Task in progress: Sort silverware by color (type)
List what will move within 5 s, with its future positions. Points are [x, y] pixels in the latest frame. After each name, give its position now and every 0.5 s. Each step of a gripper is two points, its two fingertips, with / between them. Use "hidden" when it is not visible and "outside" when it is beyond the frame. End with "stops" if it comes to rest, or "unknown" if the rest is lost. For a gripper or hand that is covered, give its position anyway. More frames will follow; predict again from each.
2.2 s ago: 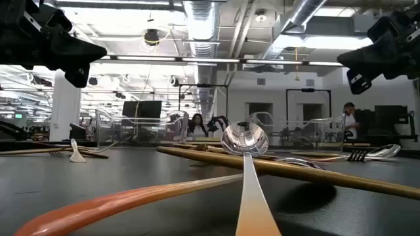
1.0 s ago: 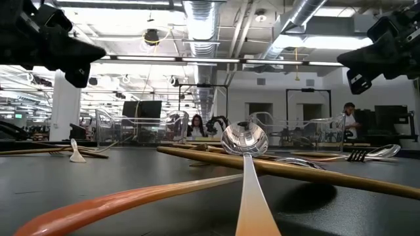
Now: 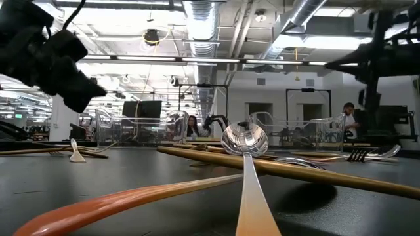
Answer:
orange-handled silver spoon: [354, 155] [354, 155] [354, 155] [354, 155] [352, 147] [347, 127] [341, 108] [288, 94] [282, 119] [285, 131] [286, 137]
robot's left gripper: [105, 91]/[105, 91] [114, 89]/[114, 89] [113, 44]/[113, 44] [131, 26]/[129, 18] [134, 47]/[134, 39] [135, 49]/[134, 41] [135, 49]/[135, 41] [135, 49]/[135, 42] [135, 51]/[136, 44] stops
robot's right gripper: [324, 66]/[324, 69] [314, 64]/[314, 66] [306, 70]/[308, 73] [375, 125]/[367, 126] [367, 151]/[360, 150] [371, 168]/[362, 166] [376, 125]/[375, 125] [280, 92]/[280, 92] [295, 121]/[295, 121] [288, 112]/[295, 111] [280, 100]/[288, 101]

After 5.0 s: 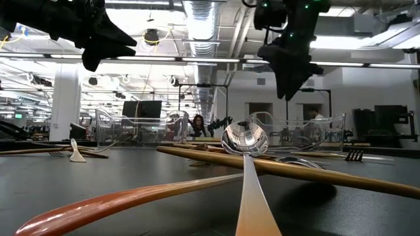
gold fork: [325, 155] [325, 155] [327, 155] [327, 153] [303, 137] [250, 101] [189, 79] [155, 102] [141, 144] stops
gold knife: [335, 156] [335, 156] [335, 156] [332, 156] [311, 150] [290, 155] stops
robot's left gripper: [135, 53]/[136, 45] [134, 55]/[135, 48] [132, 60]/[133, 53] [132, 61]/[133, 55] [132, 61]/[133, 54] [132, 61]/[133, 54] [131, 64]/[132, 56] [125, 75]/[127, 68] [123, 78]/[126, 72] [122, 78]/[124, 71] [119, 77]/[120, 68]
robot's right gripper: [280, 100]/[288, 101] [329, 127]/[341, 124] [346, 153]/[357, 151] [348, 163]/[352, 163] [302, 129]/[303, 129] [243, 100]/[243, 100] [187, 75]/[187, 75] [160, 85]/[161, 85] [162, 91]/[168, 90] [167, 66]/[174, 72] [165, 70]/[172, 76]

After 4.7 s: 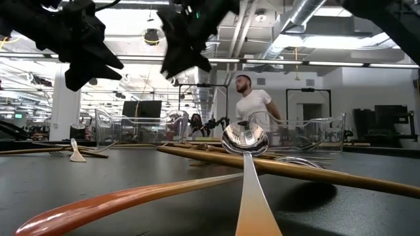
gold knife: [290, 155] [290, 155] [290, 155] [290, 155] [290, 155] [290, 155] [290, 155] [291, 156] [310, 157] [335, 159] [335, 159]
robot's left gripper: [120, 77]/[122, 69] [120, 75]/[121, 65] [121, 74]/[122, 65] [121, 74]/[122, 65] [121, 75]/[122, 66] [122, 75]/[123, 67] [122, 75]/[123, 67] [122, 77]/[123, 70] [128, 69]/[129, 63] [145, 36]/[146, 30] [151, 52]/[152, 45]
robot's right gripper: [160, 70]/[166, 76] [192, 88]/[199, 93] [247, 129]/[252, 130] [233, 162]/[233, 160] [242, 142]/[242, 142] [264, 106]/[266, 108] [252, 136]/[254, 138] [249, 159]/[253, 158] [272, 145]/[273, 145] [287, 101]/[288, 101] [275, 138]/[286, 140]

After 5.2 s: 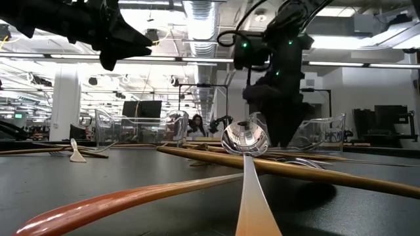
gold knife: [335, 159] [337, 159] [330, 159] [322, 158] [322, 158] [330, 159] [322, 161] [320, 161] [331, 162] stops
robot's left gripper: [151, 52]/[152, 45] [151, 53]/[151, 46] [151, 53]/[152, 46] [150, 54]/[152, 47] [150, 54]/[151, 47] [150, 55]/[151, 48] [150, 55]/[152, 48] [150, 56]/[152, 48] [149, 58]/[151, 50] [149, 58]/[151, 51] [148, 61]/[150, 53]
robot's right gripper: [275, 148]/[284, 148] [289, 160]/[291, 160] [277, 133]/[278, 133] [285, 105]/[286, 106] [334, 154]/[333, 152] [343, 156]/[343, 154] [319, 149]/[325, 148] [309, 151]/[320, 150] [316, 163]/[327, 161] [324, 158]/[335, 155] [323, 172]/[330, 171]

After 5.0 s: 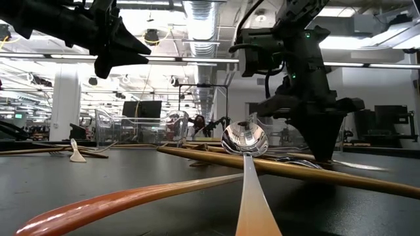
gold knife: [333, 162] [334, 162] [318, 160] [318, 160] [320, 160] [321, 156] [320, 141] [303, 118] [292, 125] [284, 143] [279, 154]
robot's right gripper: [324, 172]/[330, 171] [323, 158]/[323, 158] [320, 95]/[321, 95] [279, 147]/[287, 146] [262, 155]/[272, 154] [271, 157]/[272, 157] [263, 122]/[263, 122] [268, 69]/[268, 69] [292, 29]/[292, 29] [290, 55]/[293, 55] [273, 130]/[282, 126]

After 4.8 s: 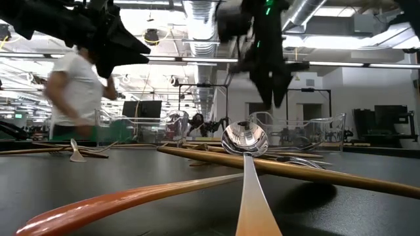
gold knife: [279, 154] [279, 154] [279, 154] [283, 154] [289, 140] [285, 146] [282, 151] [275, 154] [256, 153] [255, 153] [246, 152]
robot's left gripper: [148, 61]/[149, 53] [139, 74]/[140, 67] [138, 77]/[139, 70] [139, 77]/[140, 72] [139, 78]/[140, 72] [140, 78]/[142, 74] [141, 80]/[143, 76] [137, 87]/[139, 83] [136, 88]/[138, 85] [134, 91]/[136, 87] [131, 94]/[133, 91]
robot's right gripper: [271, 109]/[281, 107] [271, 142]/[278, 139] [279, 155]/[288, 151] [272, 162]/[274, 161] [273, 131]/[273, 131] [310, 63]/[311, 64] [259, 117]/[267, 118] [248, 151]/[255, 151] [250, 157]/[257, 157] [276, 150]/[286, 148] [264, 150]/[282, 150]

